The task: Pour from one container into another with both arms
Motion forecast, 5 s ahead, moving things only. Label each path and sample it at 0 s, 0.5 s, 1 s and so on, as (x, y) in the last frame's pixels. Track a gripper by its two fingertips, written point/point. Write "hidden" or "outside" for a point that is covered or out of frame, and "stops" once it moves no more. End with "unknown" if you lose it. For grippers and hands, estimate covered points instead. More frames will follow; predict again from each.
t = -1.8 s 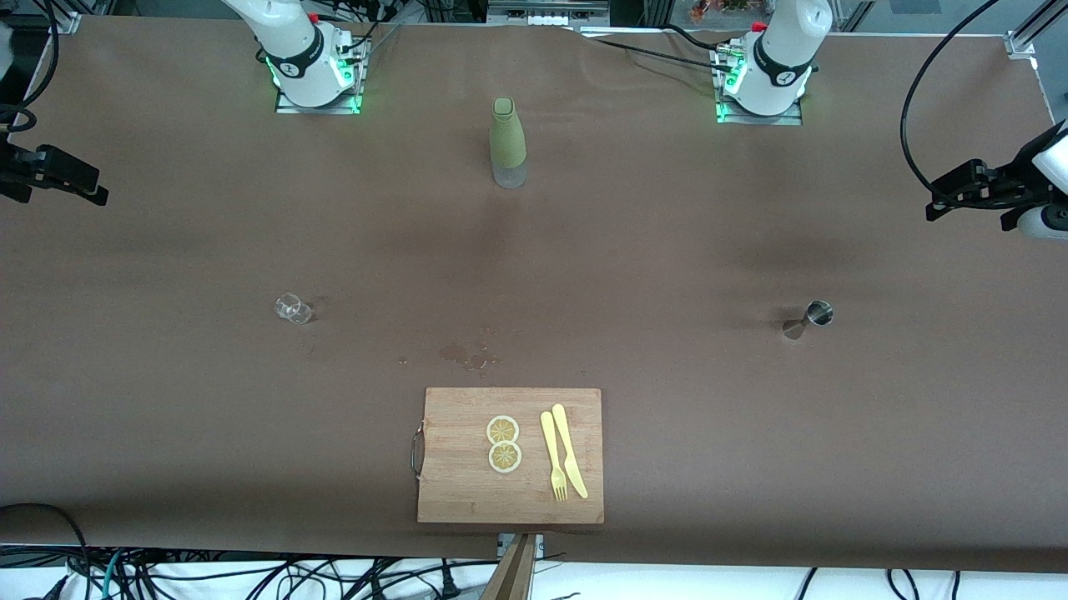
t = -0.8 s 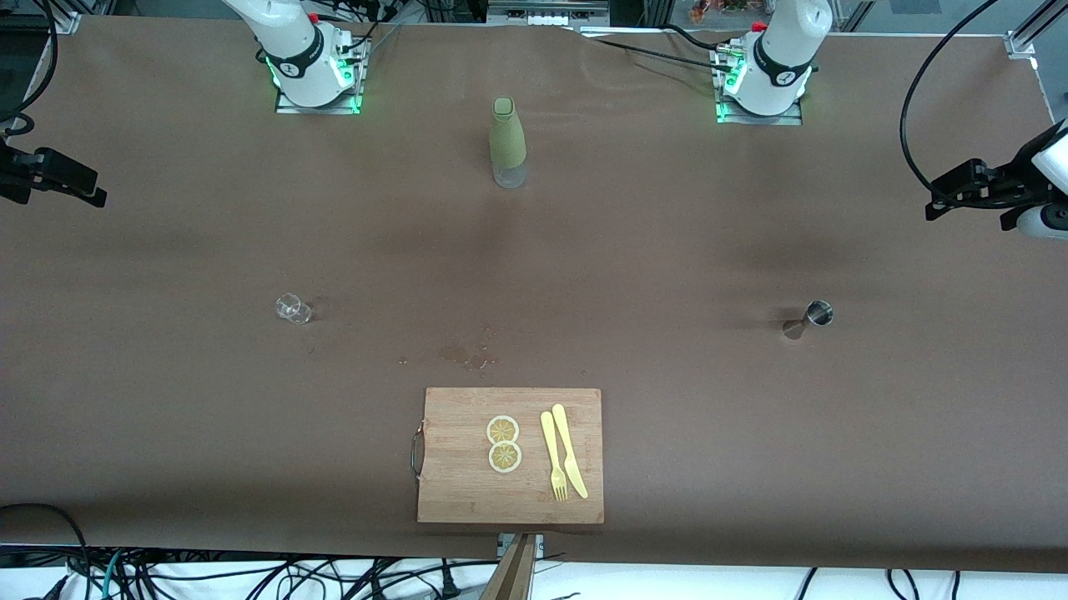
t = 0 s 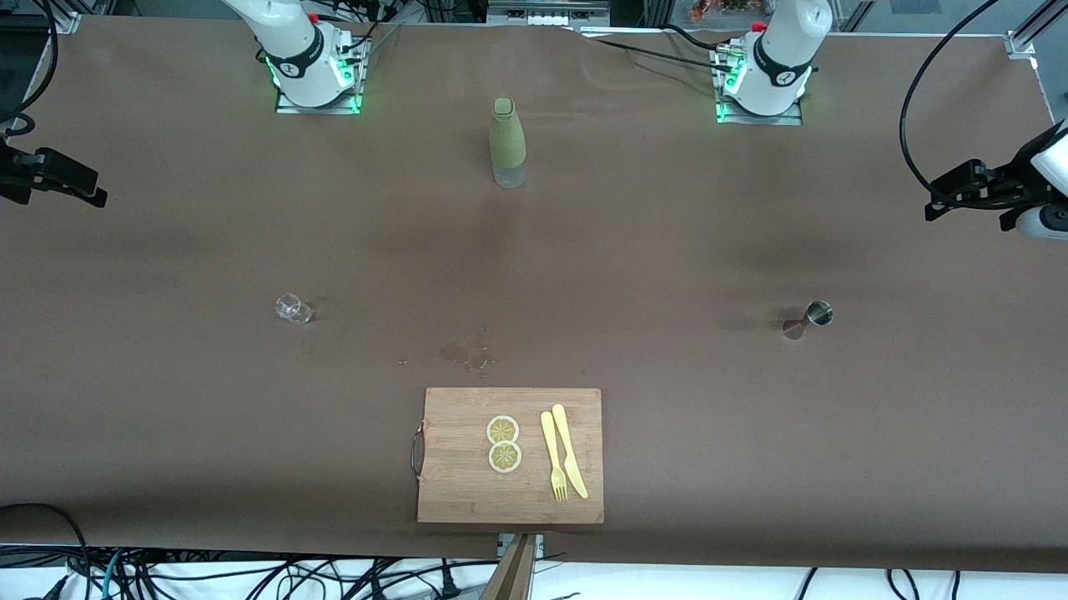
robot's left gripper: (929, 213)/(999, 221) (929, 213)/(999, 221) (929, 213)/(999, 221) (930, 213)/(999, 221) (939, 227)/(1007, 235) (958, 248)/(1016, 269) (941, 280)/(974, 317) (908, 306)/(927, 350) (859, 313)/(870, 357) (821, 310)/(827, 354) (799, 307)/(802, 350)
robot's right gripper: (29, 198)/(100, 201) (29, 198)/(100, 201) (29, 198)/(100, 201) (28, 198)/(99, 201) (28, 198)/(99, 201) (20, 197)/(91, 201) (49, 214)/(116, 218) (80, 238)/(140, 223) (139, 302)/(170, 262) (216, 333)/(223, 287) (253, 346)/(255, 300)

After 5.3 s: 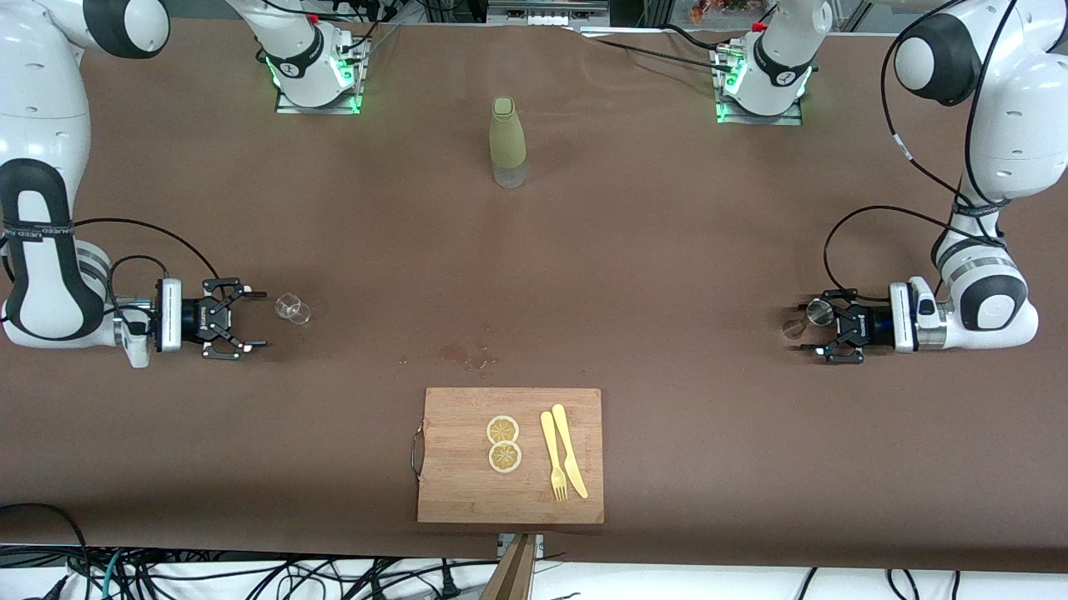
small clear glass: (294, 308) (294, 308) (294, 308) (294, 308) (294, 308) (295, 309) (294, 317) (302, 332) (332, 345) (375, 350) (394, 350)
metal jigger: (808, 320) (808, 320) (808, 320) (808, 319) (810, 318) (813, 323) (777, 337) (689, 353) (594, 363) (512, 361) (484, 352)
robot's left gripper: (798, 310)/(801, 347) (796, 309)/(798, 342) (797, 309)/(799, 338) (795, 315)/(796, 331) (798, 317)/(798, 327) (800, 318)/(801, 328) (781, 335)/(781, 346) (681, 349)/(680, 360) (585, 361)/(584, 373) (512, 358)/(512, 369) (483, 351)/(484, 362)
robot's right gripper: (267, 340)/(266, 296) (273, 327)/(271, 284) (287, 329)/(286, 287) (303, 331)/(303, 289) (313, 329)/(313, 291) (321, 321)/(321, 297) (319, 327)/(320, 307) (325, 343)/(325, 323) (358, 354)/(356, 332) (400, 356)/(399, 334) (422, 356)/(421, 333)

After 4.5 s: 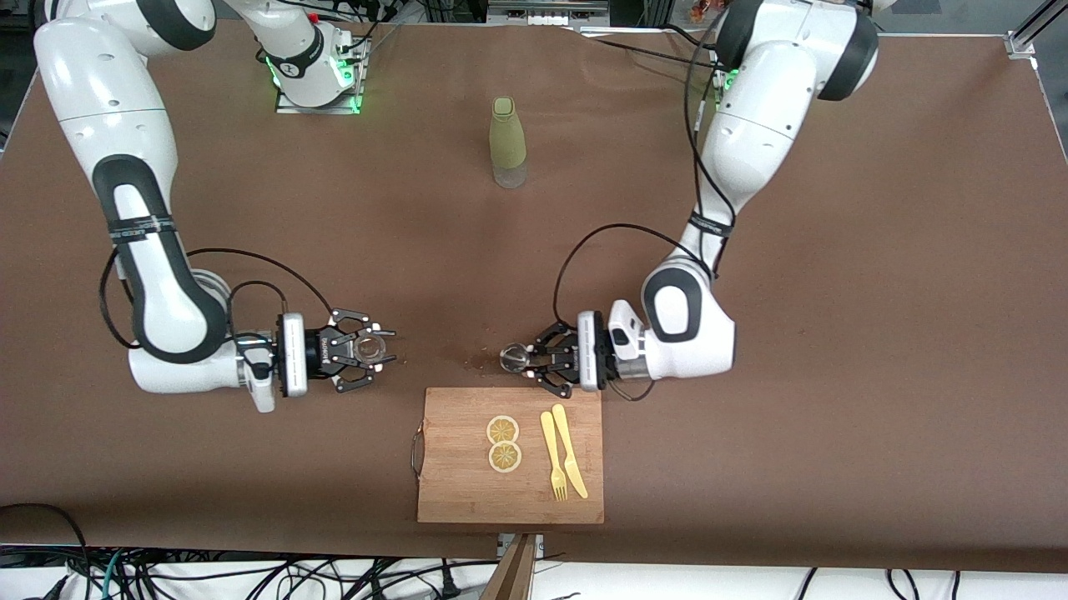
small clear glass: (374, 350) (393, 350) (411, 350) (418, 350) (420, 350) (426, 346) (429, 344) stops
metal jigger: (514, 362) (486, 353) (459, 344) stops
robot's left gripper: (516, 358)/(516, 370) (484, 351)/(485, 362) (464, 341)/(465, 352) stops
robot's right gripper: (397, 356)/(395, 333) (421, 356)/(420, 333) (429, 358)/(429, 336) (434, 357)/(434, 334) (433, 356)/(434, 334) (441, 352)/(441, 329) stops

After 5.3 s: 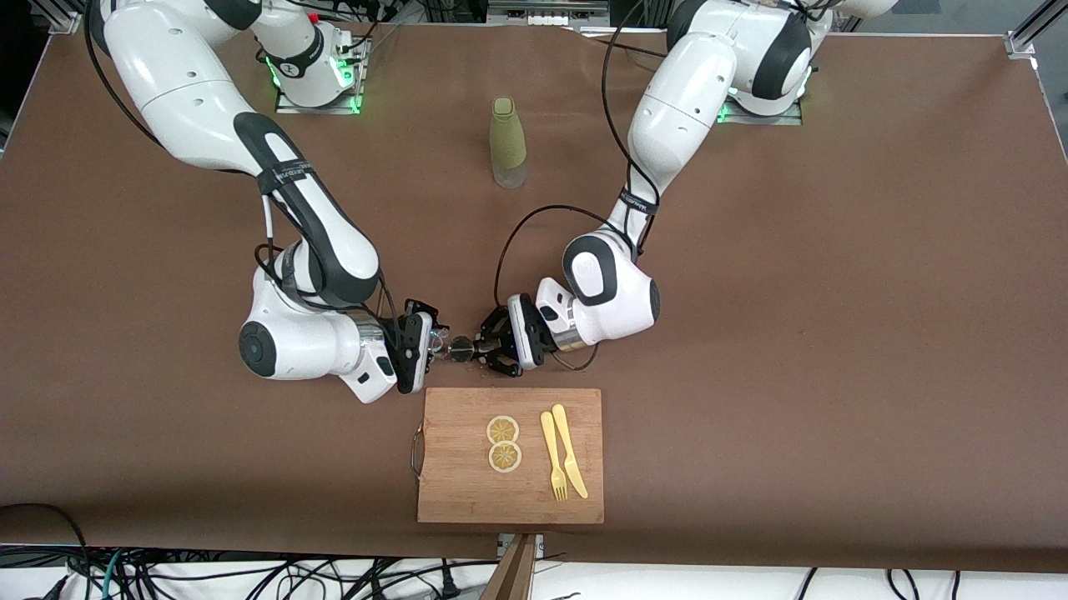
small clear glass: (439, 343) (441, 344) (443, 345) (445, 345) (447, 345) (449, 345) (452, 345) (454, 345) (451, 346) (434, 348) (390, 352)
metal jigger: (462, 350) (462, 350) (462, 350) (462, 350) (462, 350) (462, 350) (462, 350) (462, 350) (464, 351) (471, 353) (524, 358)
robot's left gripper: (466, 348)/(468, 358) (466, 348)/(468, 358) (466, 348)/(468, 358) (466, 347)/(468, 358) (466, 347)/(468, 358) (466, 348)/(468, 358) (466, 348)/(468, 358) (466, 348)/(468, 358) (466, 348)/(468, 358) (473, 352)/(475, 363) (516, 360)/(516, 372)
robot's right gripper: (441, 349)/(445, 328) (440, 350)/(444, 329) (438, 350)/(443, 330) (441, 347)/(446, 326) (437, 346)/(442, 326) (436, 348)/(441, 328) (442, 347)/(447, 327) (439, 348)/(443, 328) (440, 348)/(445, 327) (435, 352)/(438, 331) (403, 363)/(402, 342)

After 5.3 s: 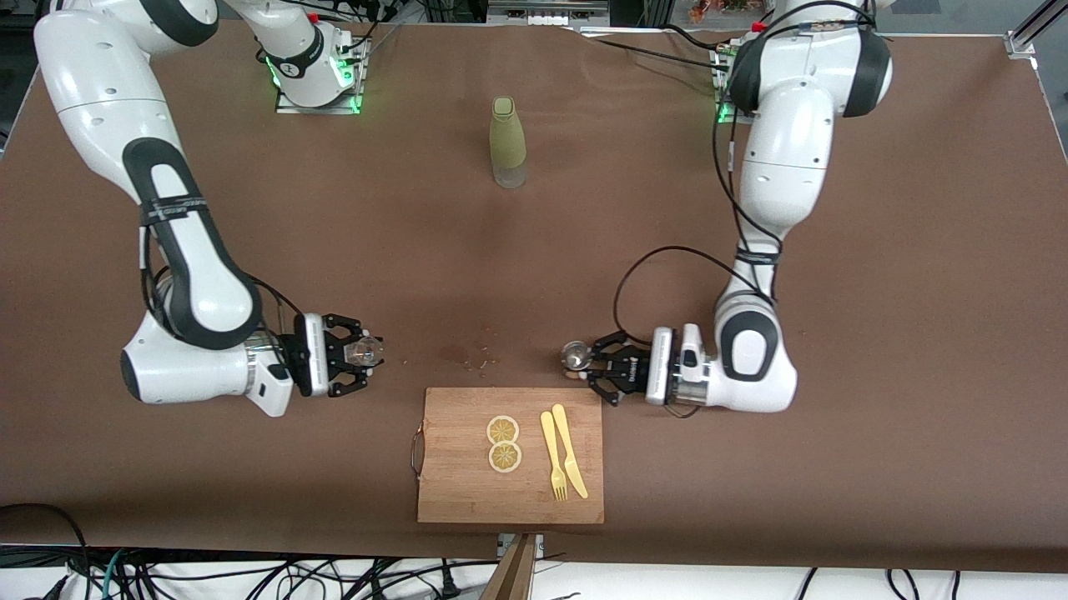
small clear glass: (365, 353) (321, 334) (297, 317) (289, 315) stops
metal jigger: (574, 362) (688, 346) (786, 337) (832, 336) (815, 304) (801, 288) stops
robot's left gripper: (566, 356)/(565, 368) (685, 337)/(681, 348) (783, 334)/(781, 344) (822, 340)/(822, 351) (816, 298)/(813, 307) (787, 282)/(783, 290) (787, 280)/(783, 289) (791, 275)/(782, 294) (817, 273)/(801, 309) (888, 306)/(880, 346) (996, 286)/(994, 341)
robot's right gripper: (383, 361)/(381, 340) (341, 344)/(338, 325) (318, 328)/(317, 311) (311, 328)/(311, 306) (279, 341)/(281, 302) (203, 355)/(211, 308) (113, 345)/(140, 296) (95, 308)/(144, 279) (111, 237)/(169, 235) (97, 193)/(162, 191) (43, 194)/(117, 195)

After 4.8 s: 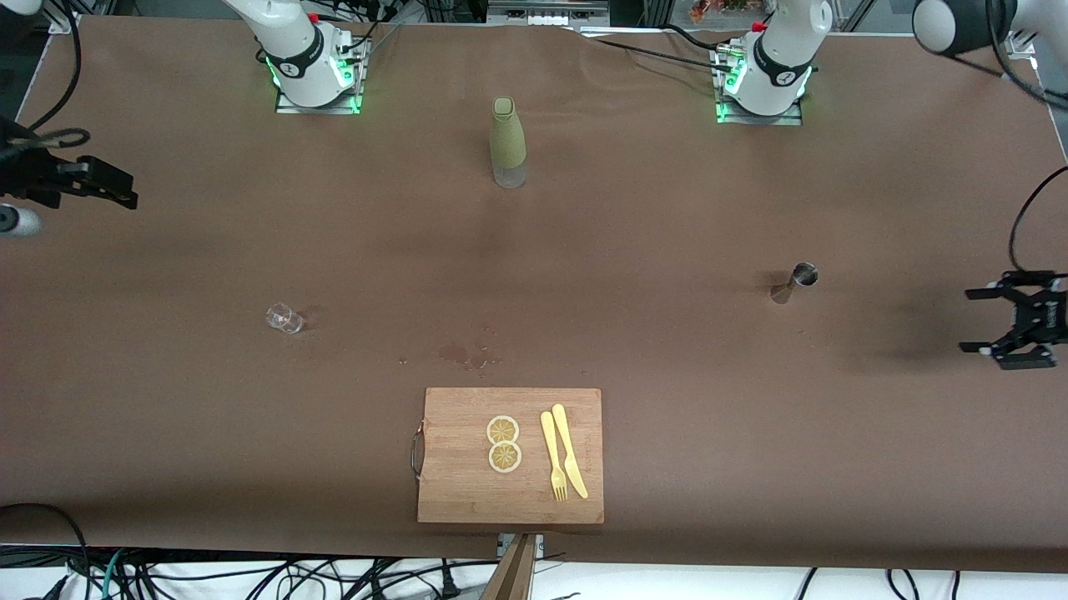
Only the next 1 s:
robot's left gripper: (968, 297)/(963, 346) (1019, 243)/(1043, 307) (994, 208)/(1060, 253)

